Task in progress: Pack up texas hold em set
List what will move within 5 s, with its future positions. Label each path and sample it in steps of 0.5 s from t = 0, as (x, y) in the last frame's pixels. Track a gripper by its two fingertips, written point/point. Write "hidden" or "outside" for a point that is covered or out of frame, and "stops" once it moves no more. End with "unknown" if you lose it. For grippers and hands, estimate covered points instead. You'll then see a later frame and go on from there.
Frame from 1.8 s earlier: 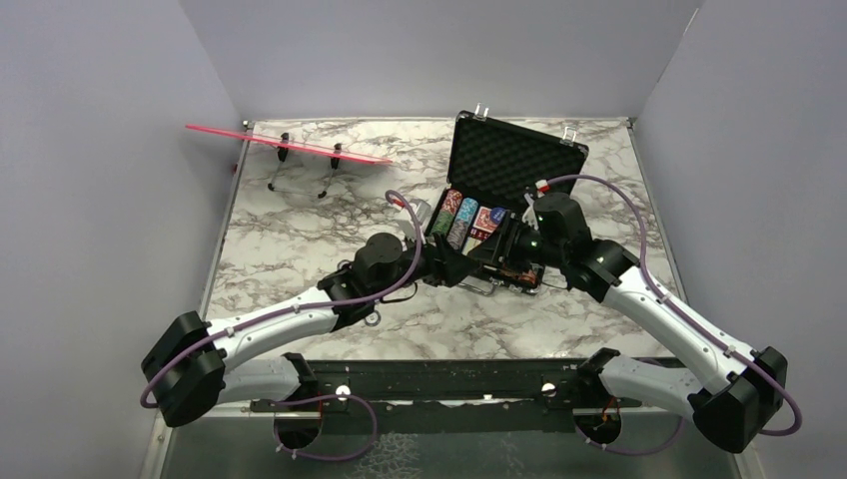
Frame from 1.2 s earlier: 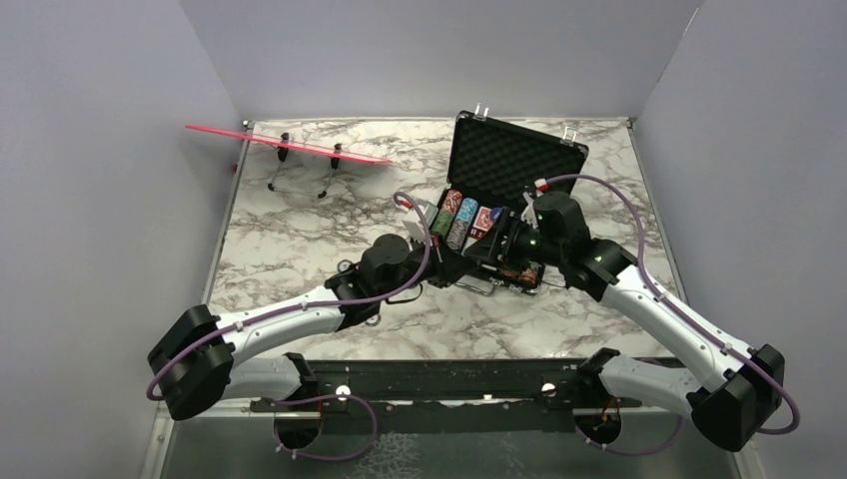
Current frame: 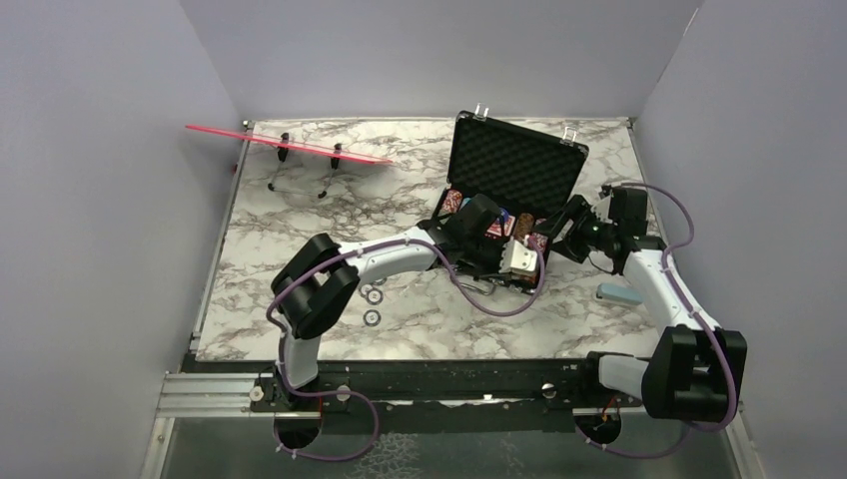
robot's left gripper: (511, 275)/(511, 276) (507, 268)/(506, 269) (509, 260)/(509, 261) (508, 251)/(508, 252) (493, 248)/(493, 249) (494, 251)/(494, 251) (495, 257)/(495, 257) (499, 268)/(499, 269) (503, 273)/(503, 274) stops
robot's right gripper: (535, 229)/(550, 245) (534, 232)/(548, 248) (533, 232)/(547, 247) (532, 238)/(539, 244) (511, 267)/(512, 268) (508, 277)/(508, 278) (510, 267)/(511, 268) (518, 253)/(520, 254) (532, 250)/(535, 252) stops

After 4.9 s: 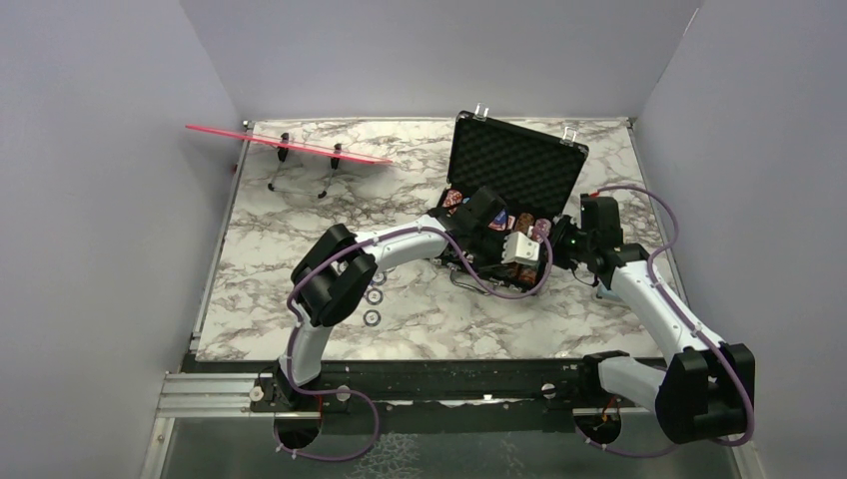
robot's left gripper: (506, 268)/(505, 275) (506, 261)/(505, 273) (446, 184)/(462, 204) (342, 160)/(391, 171) (317, 160)/(369, 162) (313, 163)/(365, 165) (313, 156)/(366, 159) (298, 137)/(355, 140) stops
robot's right gripper: (534, 251)/(537, 253) (530, 254)/(534, 256) (470, 261)/(479, 260) (385, 289)/(406, 280) (371, 284)/(393, 277) (376, 276)/(389, 272) (392, 284)/(412, 275) (370, 297)/(391, 285) (365, 301)/(382, 290) (369, 295)/(380, 289) (356, 287)/(369, 280)

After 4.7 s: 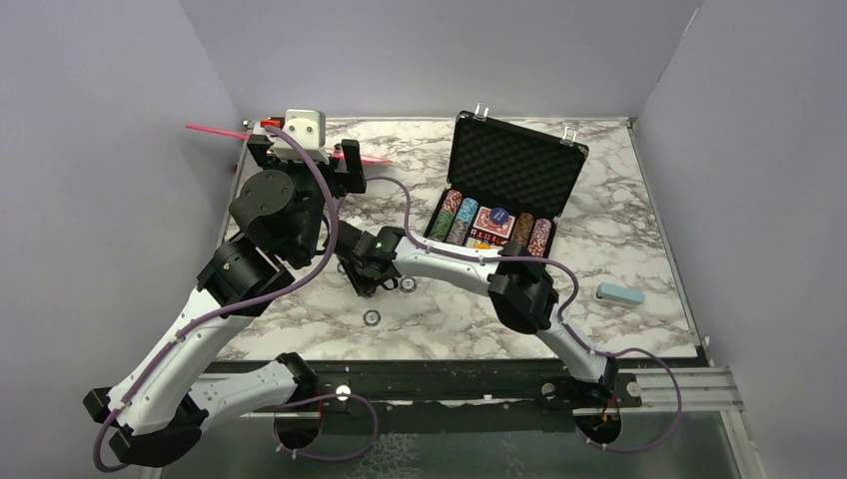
robot's right gripper: (362, 289)/(373, 283) (359, 291)/(372, 284) (359, 292)/(374, 282) (368, 296)/(381, 288) (357, 299)/(376, 286) (357, 323)/(376, 307) (362, 325)/(377, 312) (364, 321)/(374, 312) (363, 301)/(375, 291) (368, 286)/(380, 278) (368, 293)/(381, 284)

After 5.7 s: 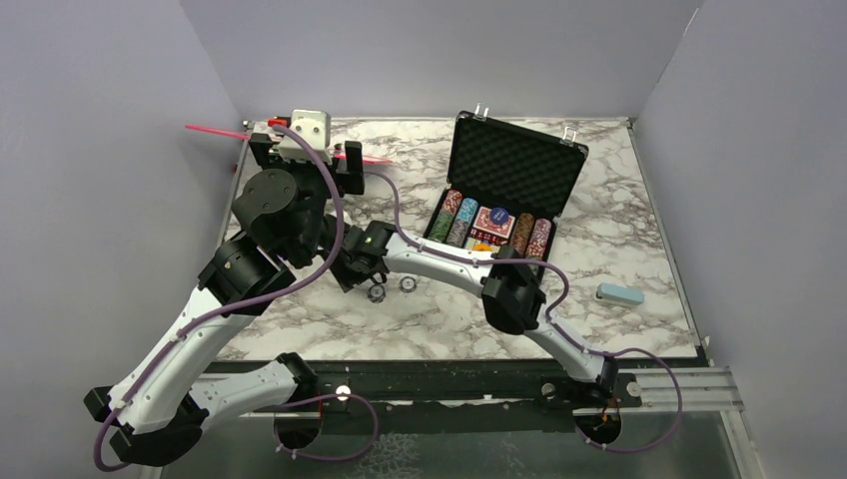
robot's right gripper: (348, 284)/(366, 272) (337, 277)/(355, 268) (332, 266)/(348, 260) (328, 271)/(338, 266) (330, 301)/(337, 293) (370, 331)/(375, 322) (371, 337)/(381, 320) (369, 343)/(379, 325) (372, 335)/(380, 324) (362, 314)/(372, 301) (370, 335)/(383, 317)

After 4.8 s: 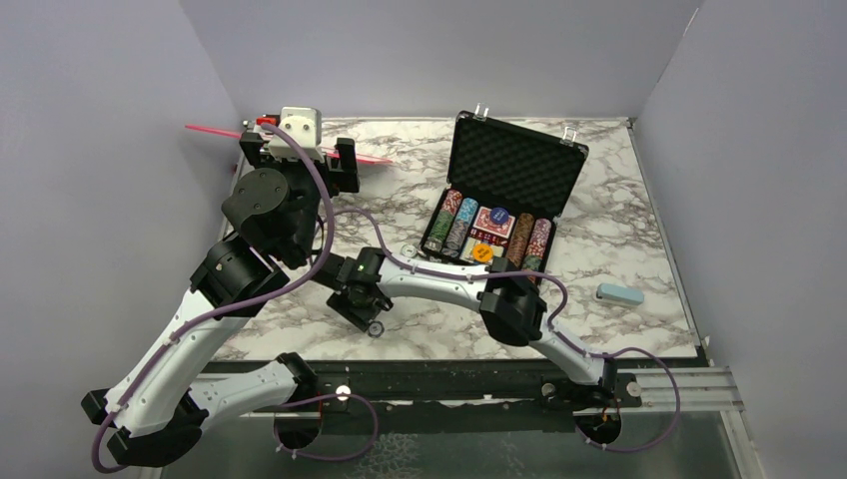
blue and white poker chip: (375, 328) (375, 328) (375, 328) (368, 315) (375, 296) (376, 294) (376, 294) hidden hidden hidden hidden
robot's left gripper: (289, 138)/(347, 142) (289, 138)/(347, 142) (288, 138)/(346, 143) (288, 139)/(346, 143) (288, 139)/(346, 143) (289, 139)/(346, 143) (291, 139)/(349, 143) (291, 139)/(349, 143) (292, 139)/(349, 144) (302, 150)/(357, 155) (311, 170)/(360, 167)
robot's right gripper: (367, 327)/(379, 309) (368, 338)/(381, 320) (371, 335)/(379, 323) (362, 321)/(371, 308) (365, 299)/(376, 288) (371, 292)/(382, 282) (365, 299)/(383, 281) (372, 301)/(386, 288) (374, 298)/(384, 289) (373, 281)/(384, 273) (407, 278)/(419, 271)

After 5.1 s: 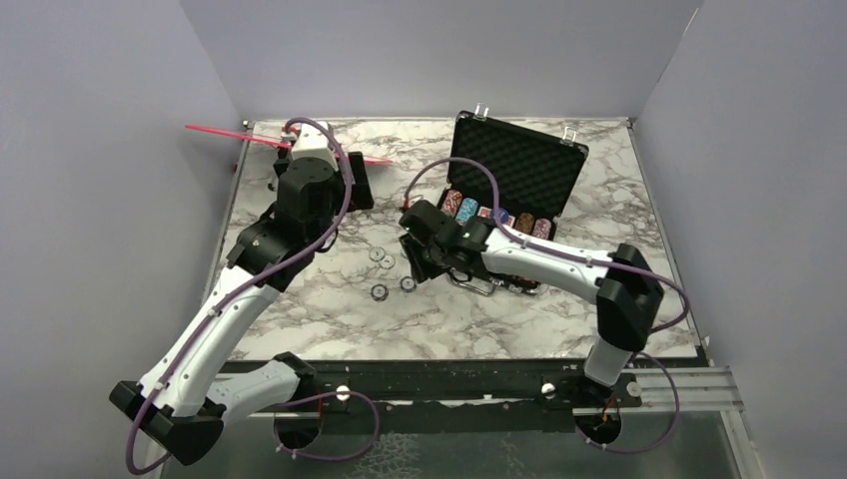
blue and white poker chip: hidden (418, 254) hidden hidden (418, 247) (414, 236) hidden hidden hidden hidden hidden
robot's left gripper: (321, 183)/(367, 179) (384, 259)/(412, 254) (411, 276)/(423, 269) (416, 275)/(423, 271) (419, 268)/(419, 268) (415, 227)/(415, 227) (450, 243)/(450, 243) (455, 248)/(455, 248) (454, 244)/(454, 244) (451, 242)/(450, 245) (447, 219)/(446, 234)
robot's right gripper: (416, 274)/(428, 267) (425, 272)/(435, 262) (421, 278)/(429, 267) (419, 281)/(425, 269) (415, 286)/(432, 262) (449, 237)/(475, 230) (474, 237)/(498, 243) (488, 230)/(512, 238) (489, 233)/(513, 239) (489, 236)/(513, 242) (486, 244)/(506, 245)

